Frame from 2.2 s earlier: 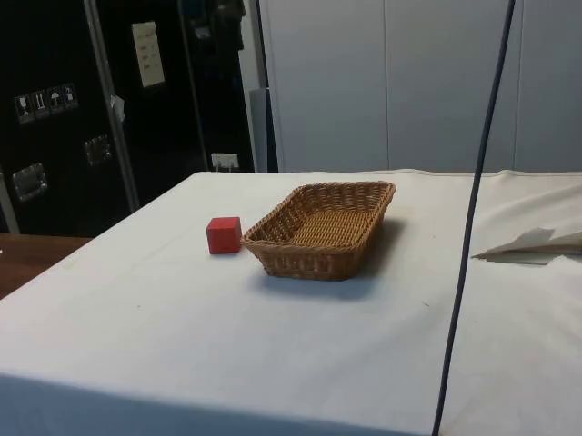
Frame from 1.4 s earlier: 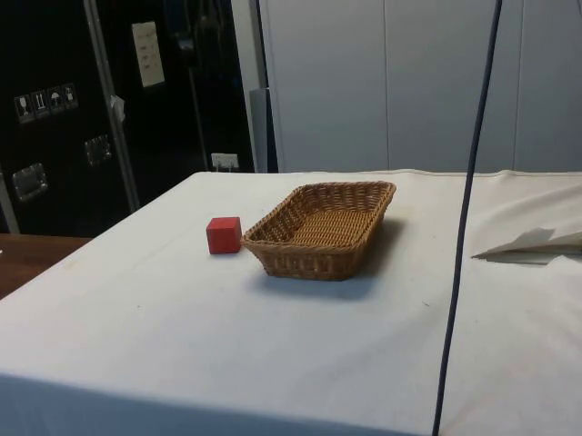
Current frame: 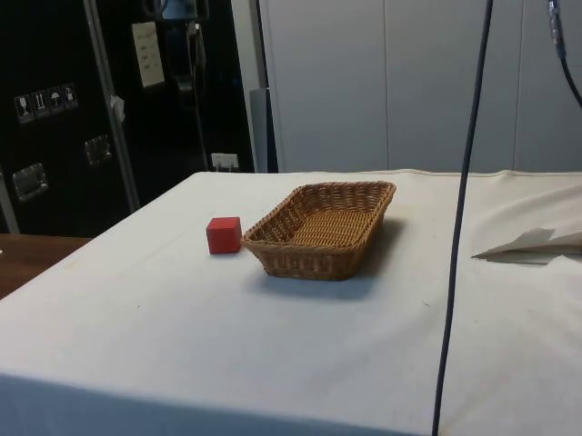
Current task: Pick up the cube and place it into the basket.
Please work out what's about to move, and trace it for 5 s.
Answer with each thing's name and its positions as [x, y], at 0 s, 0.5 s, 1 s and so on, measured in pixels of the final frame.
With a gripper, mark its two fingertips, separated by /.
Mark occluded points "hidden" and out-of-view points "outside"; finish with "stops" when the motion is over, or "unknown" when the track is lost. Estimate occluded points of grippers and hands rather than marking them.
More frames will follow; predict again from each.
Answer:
black robot gripper: [187, 104]/[200, 93] [193, 116]/[207, 104] [193, 131]/[208, 118] [193, 147]/[209, 133] [195, 164]/[212, 147] [199, 179]/[214, 162] [204, 192]/[218, 173] [208, 203]/[222, 184] [211, 214]/[224, 195] [212, 225]/[225, 205] [213, 228]/[226, 207]

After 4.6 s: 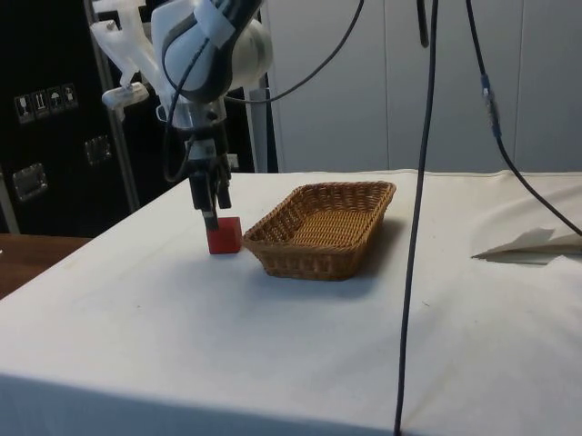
black robot gripper: [212, 227]/[226, 206] [213, 228]/[226, 207] [213, 228]/[226, 207] [208, 229]/[221, 208] [204, 231]/[216, 209] [201, 232]/[214, 210] [206, 233]/[220, 211] [211, 234]/[225, 212] stops

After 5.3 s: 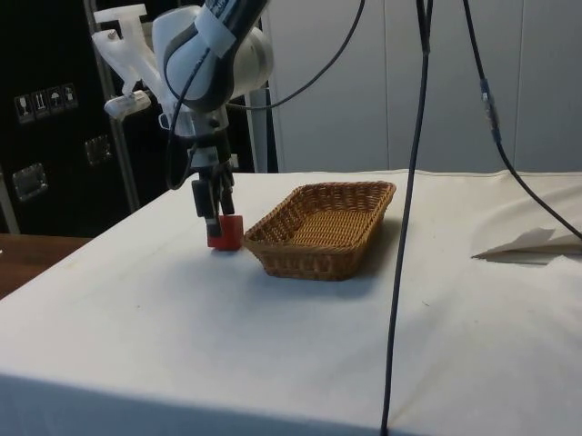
red cube: [225, 233] [223, 236] [223, 236] [223, 236] [223, 236] [223, 236] [223, 236] [222, 237] [220, 233] [213, 219] [204, 194]
black robot gripper: [215, 235]/[228, 213] [216, 234]/[229, 212] [217, 233]/[231, 210] [213, 233]/[227, 212] [214, 238]/[229, 215] [214, 245]/[229, 221] [215, 247]/[230, 224] [218, 248]/[229, 228] [218, 243]/[224, 228] [210, 227]/[217, 213] [202, 202]/[209, 189]

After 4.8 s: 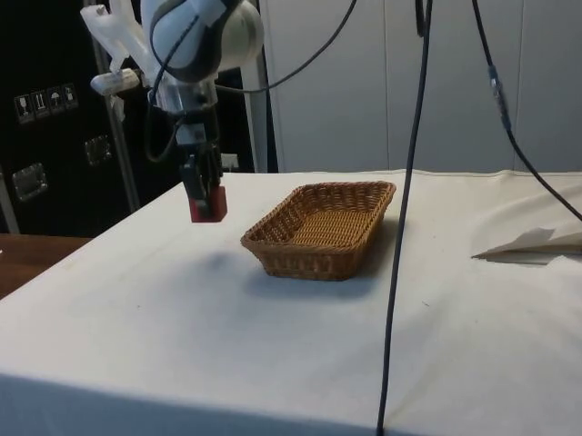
red cube: [207, 204] [200, 179] [192, 153] [186, 131] [182, 121] [192, 107] [206, 98] [224, 99] [245, 102] [265, 106] [285, 112]
black robot gripper: [205, 213]/[212, 199] [197, 187]/[204, 174] [190, 161]/[196, 150] [183, 138]/[189, 128] [180, 128]/[186, 117] [191, 113]/[196, 104] [205, 104]/[208, 95] [223, 105]/[226, 96] [244, 109]/[247, 99] [264, 113]/[268, 103] [285, 119]/[288, 109]

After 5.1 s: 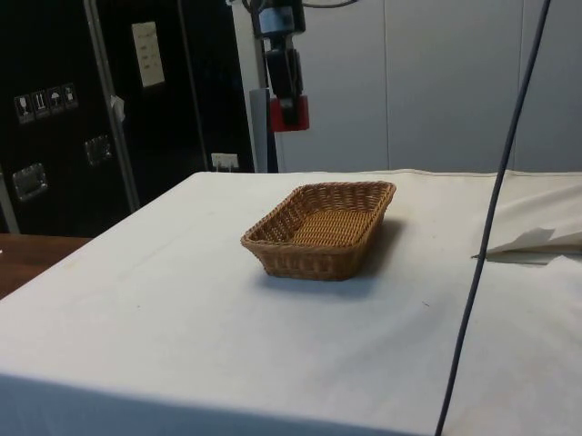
red cube: [289, 114] [310, 125] [315, 131] [319, 137] [324, 144] [322, 159] [322, 180] [323, 199] [324, 216] [326, 223] [326, 223]
black robot gripper: [289, 121]/[292, 110] [311, 134]/[313, 122] [315, 140]/[317, 128] [319, 146]/[322, 134] [323, 152]/[326, 140] [321, 167]/[325, 154] [322, 189]/[325, 175] [323, 209]/[326, 194] [324, 226]/[327, 211] [322, 236]/[329, 215] [319, 236]/[329, 213]

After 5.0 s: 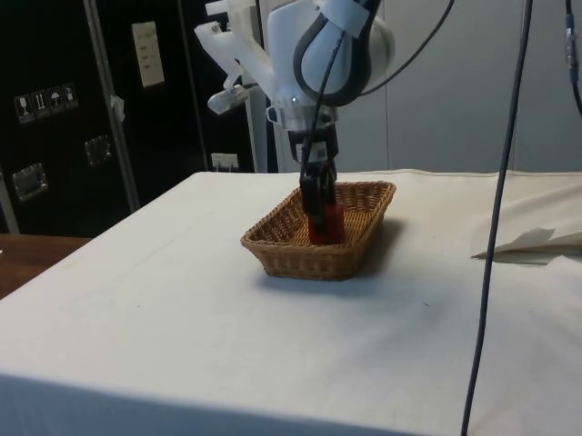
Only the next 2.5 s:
black robot gripper: [319, 236]/[329, 213] [316, 210]/[326, 190] [310, 195]/[322, 175] [304, 170]/[315, 154] [296, 146]/[307, 132] [293, 127]/[304, 114]

